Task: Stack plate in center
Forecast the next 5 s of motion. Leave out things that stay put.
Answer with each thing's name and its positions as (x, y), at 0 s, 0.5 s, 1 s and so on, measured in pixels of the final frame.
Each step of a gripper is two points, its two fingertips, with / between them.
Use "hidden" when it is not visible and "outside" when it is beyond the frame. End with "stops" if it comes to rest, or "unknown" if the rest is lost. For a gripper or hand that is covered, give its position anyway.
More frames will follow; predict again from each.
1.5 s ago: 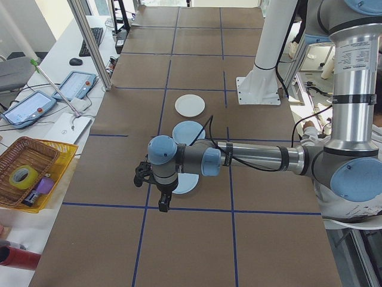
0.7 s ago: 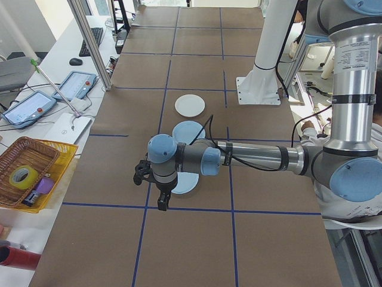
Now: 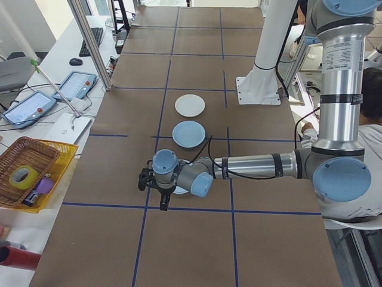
light blue plate: (180, 178) (180, 178) (180, 178) (180, 177) (180, 173) (180, 170) (182, 157) (186, 139) (188, 134) stops
robot gripper: (162, 209)/(166, 210) (166, 206)/(171, 207) (171, 203)/(176, 203) (174, 200)/(179, 200) (173, 197)/(178, 197) (172, 195)/(176, 195) (171, 182)/(175, 182) (170, 164)/(174, 164) (176, 154)/(179, 154) (174, 144)/(177, 144) (171, 134)/(175, 134)

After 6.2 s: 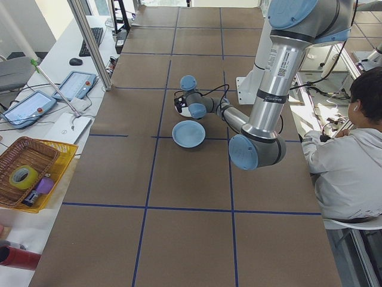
white plate: (190, 105) (191, 104) (193, 103) (197, 101) (193, 106) (190, 118) (189, 131) stops
robot gripper: (181, 111)/(184, 111) (181, 111)/(185, 111) (182, 111)/(185, 111) (182, 109)/(186, 109) (174, 115)/(179, 115) (172, 126)/(177, 127) (173, 140)/(177, 140) (172, 155)/(177, 156) (171, 173)/(176, 174) (166, 197)/(171, 197) (161, 218)/(167, 219)

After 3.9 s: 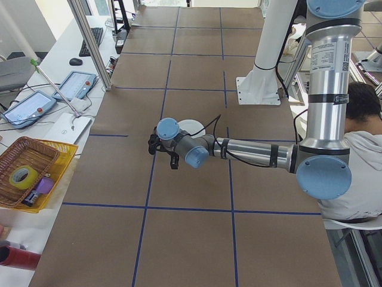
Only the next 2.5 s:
robot gripper: (172, 168)/(177, 169) (167, 191)/(172, 192) (162, 215)/(167, 215) (162, 218)/(167, 219) stops

